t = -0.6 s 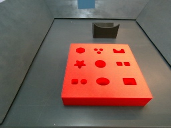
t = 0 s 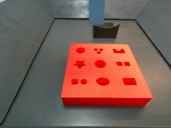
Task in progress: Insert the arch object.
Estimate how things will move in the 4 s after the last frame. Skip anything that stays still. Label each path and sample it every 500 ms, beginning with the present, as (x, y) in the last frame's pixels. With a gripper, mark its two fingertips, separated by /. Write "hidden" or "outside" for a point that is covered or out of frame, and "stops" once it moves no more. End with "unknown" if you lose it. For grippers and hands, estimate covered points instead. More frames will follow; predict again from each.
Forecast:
blue arch block: (97, 7) (103, 18) (109, 26) (117, 28) (121, 31) (122, 34) (122, 37) (123, 38) (125, 38)
gripper: outside (109, 14)/(96, 14) (116, 22)/(103, 22) (123, 23)/(111, 24) (126, 28)/(114, 28) (128, 31)/(117, 32) (132, 34)/(121, 35) (129, 34)/(117, 35) (126, 38)/(115, 38)

